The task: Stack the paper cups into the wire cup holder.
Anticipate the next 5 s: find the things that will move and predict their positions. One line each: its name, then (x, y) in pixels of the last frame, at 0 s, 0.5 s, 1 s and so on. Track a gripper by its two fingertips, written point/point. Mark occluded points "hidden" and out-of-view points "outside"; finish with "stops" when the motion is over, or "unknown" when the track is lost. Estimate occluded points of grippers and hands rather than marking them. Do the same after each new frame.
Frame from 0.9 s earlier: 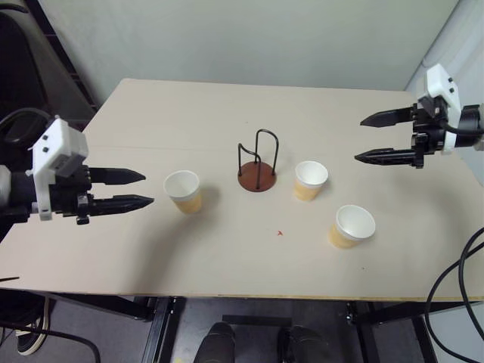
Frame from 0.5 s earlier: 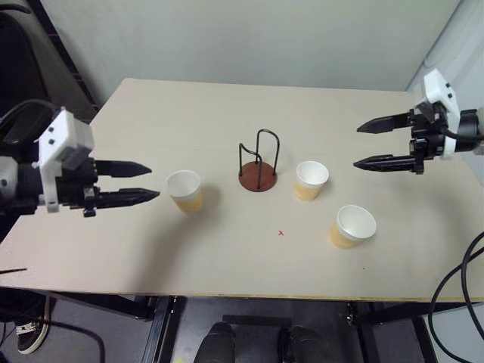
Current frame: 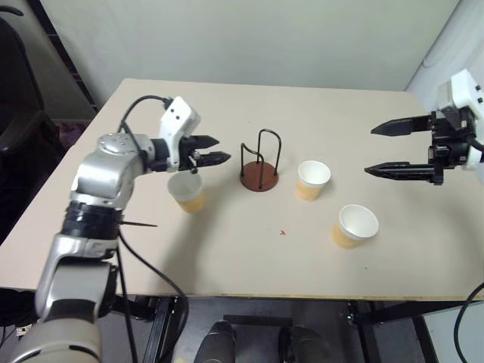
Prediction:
wire cup holder with brown base: (259, 165) (266, 166) (272, 190) (286, 220) (292, 233) (291, 234) (287, 233) (281, 232) stops
yellow and white paper cup: (355, 226) (363, 228) (365, 229) (364, 229) (363, 228) (360, 228) (353, 215) (306, 191) (290, 200) (281, 217) (278, 221)
yellow and white paper cup: (312, 180) (320, 181) (321, 182) (321, 182) (319, 181) (317, 181) (312, 180) (303, 179) stops
yellow and white paper cup: (187, 191) (194, 192) (195, 194) (195, 194) (193, 196) (189, 197) (185, 197) (176, 197) (174, 198) stops
left gripper: (219, 141)/(231, 156) (250, 146)/(259, 157) (259, 168)/(262, 175) (277, 195)/(276, 200) (286, 199)/(283, 217) (264, 171)/(265, 199) (212, 176)/(216, 208) (203, 180)/(207, 211) (206, 181)/(212, 213) (238, 167)/(247, 193) (251, 169)/(261, 194)
right gripper: (371, 132)/(364, 170) (385, 140)/(374, 178) (384, 155)/(375, 194) (370, 177)/(368, 220) (364, 202)/(363, 243) (351, 219)/(350, 254) (354, 213)/(350, 227) (316, 190)/(312, 202) (294, 200)/(294, 211) (299, 161)/(301, 184) (297, 172)/(297, 188)

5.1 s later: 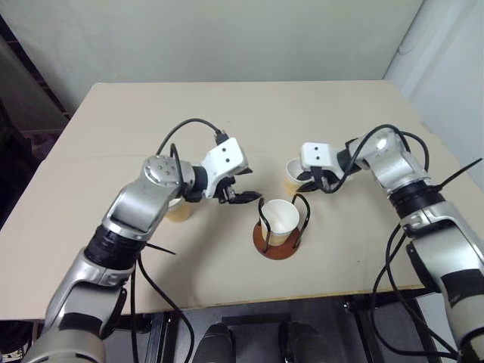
wire cup holder with brown base: (279, 229) (276, 229) (273, 228) (271, 228) (271, 228) (269, 227) (268, 227) (271, 228) (273, 228) (271, 228) (265, 228)
yellow and white paper cup: (278, 222) (275, 222) (272, 221) (271, 221) (271, 221) (269, 221) (268, 220) (271, 221) (273, 221) (271, 223) (266, 224)
yellow and white paper cup: (301, 177) (286, 183) (281, 185) (282, 196) (271, 216) (270, 215) (268, 215) (272, 216) (275, 217) (272, 219) (267, 219)
yellow and white paper cup: (172, 200) (170, 200) (166, 201) (163, 201) (160, 201) (157, 201) (169, 195) (233, 176) (265, 193) (271, 202) (268, 214)
left gripper: (253, 171)/(262, 195) (229, 180)/(235, 208) (219, 187)/(222, 217) (213, 184)/(218, 214) (183, 183)/(188, 211) (147, 197)/(149, 221) (171, 200)/(175, 212) (226, 181)/(231, 192) (256, 198)/(259, 209) (267, 202)/(265, 215) (237, 167)/(230, 203)
right gripper: (296, 178)/(296, 191) (291, 183)/(286, 199) (287, 188)/(281, 203) (286, 192)/(285, 211) (262, 172)/(277, 212) (226, 133)/(230, 181) (252, 141)/(255, 187) (335, 156)/(342, 202) (337, 162)/(348, 215) (338, 163)/(345, 216) (327, 162)/(334, 203)

